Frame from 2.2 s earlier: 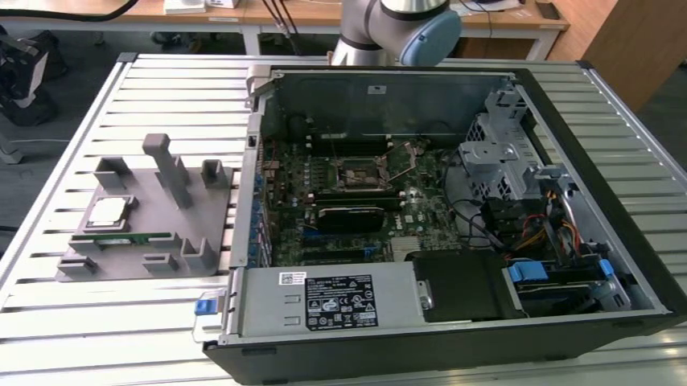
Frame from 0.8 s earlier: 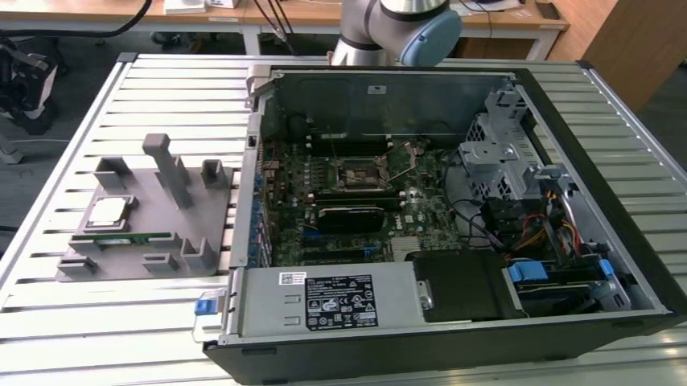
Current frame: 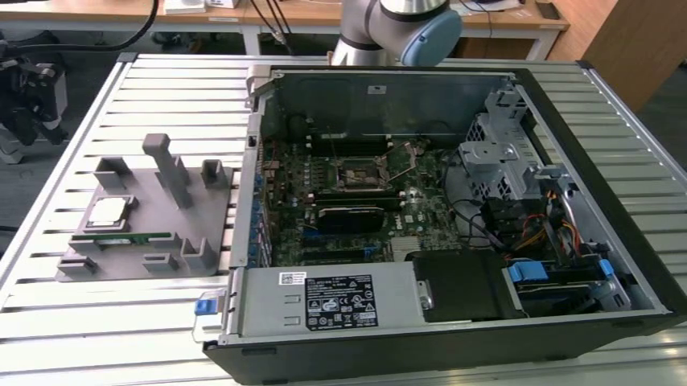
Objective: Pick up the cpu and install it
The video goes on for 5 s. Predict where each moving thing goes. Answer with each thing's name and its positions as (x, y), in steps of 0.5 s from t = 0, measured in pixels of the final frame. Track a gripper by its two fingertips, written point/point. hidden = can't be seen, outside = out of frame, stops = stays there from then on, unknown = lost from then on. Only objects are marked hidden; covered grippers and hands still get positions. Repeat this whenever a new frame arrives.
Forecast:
gripper: (61, 145)/(44, 145) (73, 149)/(37, 149) (81, 153)/(35, 154) (82, 155)/(36, 156) (83, 157)/(38, 158) (85, 158)/(39, 159) (85, 159)/(40, 161) (86, 160)/(41, 162) stops

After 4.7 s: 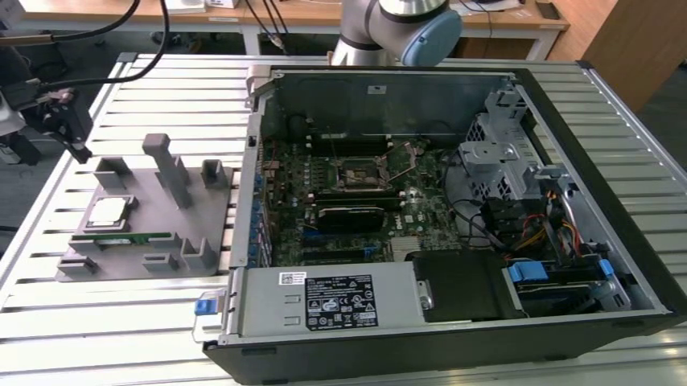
gripper: (88, 163)/(44, 165) (89, 164)/(45, 166) (90, 166)/(46, 167) (91, 167)/(47, 168) (92, 168)/(48, 170) (94, 171)/(50, 172) (97, 174)/(54, 176) (100, 177)/(58, 179) (102, 179)/(60, 181) stops

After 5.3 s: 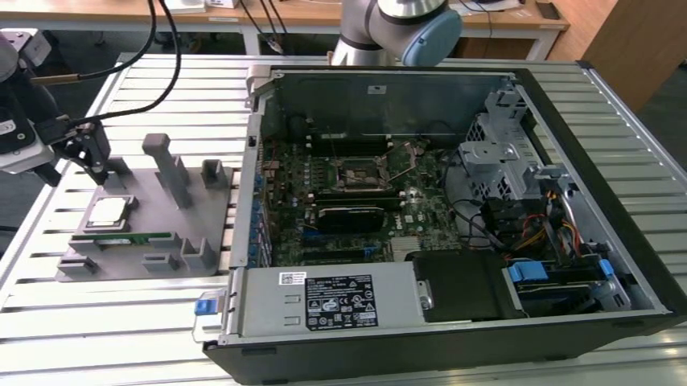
gripper: (105, 184)/(64, 186) (108, 187)/(67, 189) (110, 191)/(70, 192) (112, 195)/(72, 196) (115, 198)/(74, 200) (119, 201)/(76, 203) (122, 204)/(79, 206) (124, 206)/(81, 207) (126, 208)/(84, 210) stops

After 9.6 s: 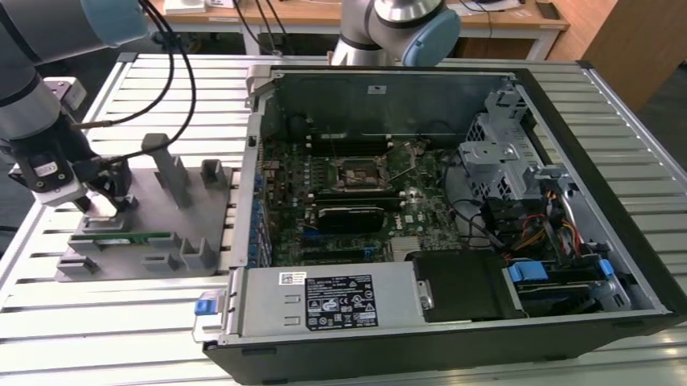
silver CPU chip: (102, 206) (101, 205) (100, 204) (99, 203) (98, 202) (97, 201) (96, 200) stops

